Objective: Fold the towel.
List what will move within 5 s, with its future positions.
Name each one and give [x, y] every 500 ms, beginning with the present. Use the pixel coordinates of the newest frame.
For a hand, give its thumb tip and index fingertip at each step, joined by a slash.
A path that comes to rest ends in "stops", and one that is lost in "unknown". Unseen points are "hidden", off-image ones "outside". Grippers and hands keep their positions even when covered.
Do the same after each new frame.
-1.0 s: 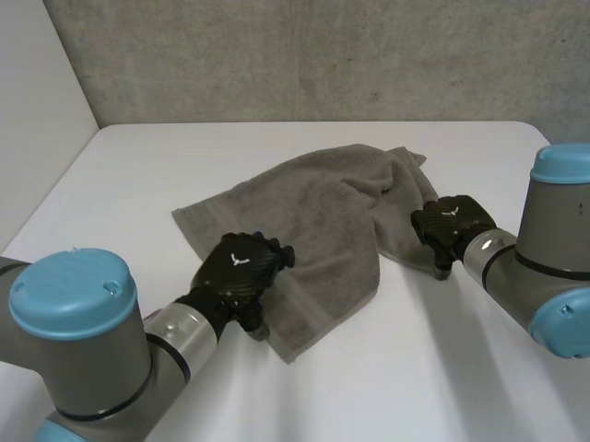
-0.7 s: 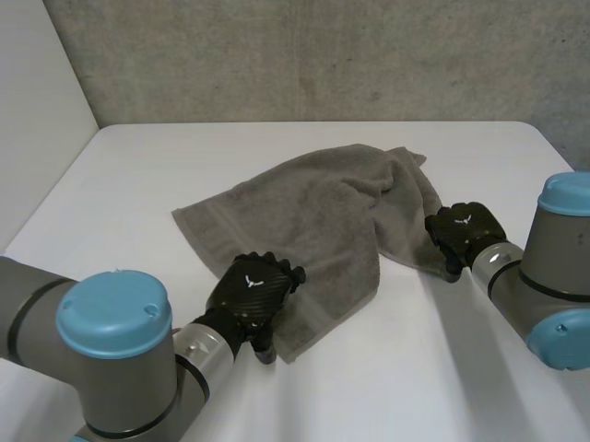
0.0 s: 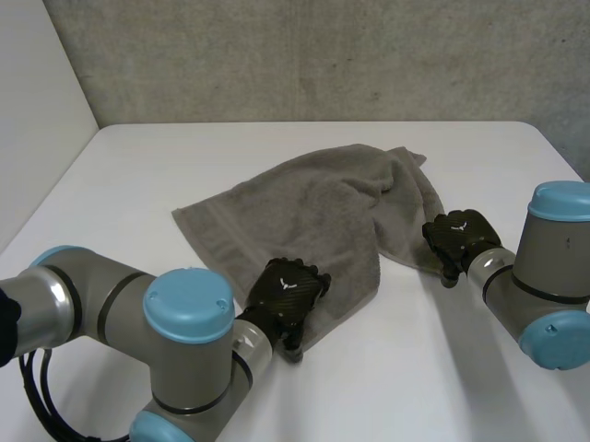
gray towel: [312, 236] [312, 236] [312, 229] [311, 225] [311, 220] [319, 223] [327, 225] [334, 231] [335, 235] stops
left black-gloved robot hand: [293, 356]/[325, 287] [293, 355]/[316, 285] [285, 327]/[312, 277] [271, 315]/[296, 266] [257, 303]/[280, 255] [214, 269]/[234, 225] [171, 234]/[188, 195] [155, 212]/[171, 178] [174, 215]/[185, 187] [177, 220]/[183, 178] [183, 228]/[191, 154]
right black-gloved robot hand: [448, 284]/[430, 243] [448, 285]/[430, 244] [449, 285]/[431, 246] [446, 279]/[429, 245] [442, 274]/[427, 244] [490, 236]/[469, 209] [538, 198]/[511, 173] [546, 184]/[518, 163] [504, 196]/[483, 176] [492, 190]/[476, 154] [500, 211]/[480, 157]

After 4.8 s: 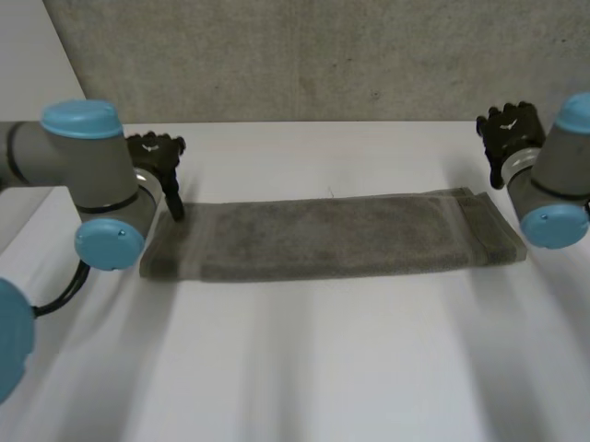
gray towel: [334, 237] [334, 237] [346, 236] [413, 242] [343, 246] [344, 246] [345, 246] [345, 246] [331, 248] [314, 251] [301, 254]
left black-gloved robot hand: [178, 216]/[182, 147] [191, 246]/[205, 163] [195, 253]/[205, 166] [195, 256]/[205, 167] [196, 256]/[206, 167] [201, 260]/[212, 170] [206, 264]/[218, 174] [207, 265]/[218, 176] [206, 260]/[217, 170] [221, 261]/[233, 172] [247, 268]/[261, 181]
right black-gloved robot hand: [497, 185]/[480, 126] [504, 249]/[479, 203] [531, 245]/[513, 225] outside [288, 258]/[265, 232] [371, 263]/[348, 234] [454, 269]/[431, 237] [448, 278]/[424, 243] [405, 252]/[384, 212] [373, 242]/[350, 189] [363, 258]/[333, 189]

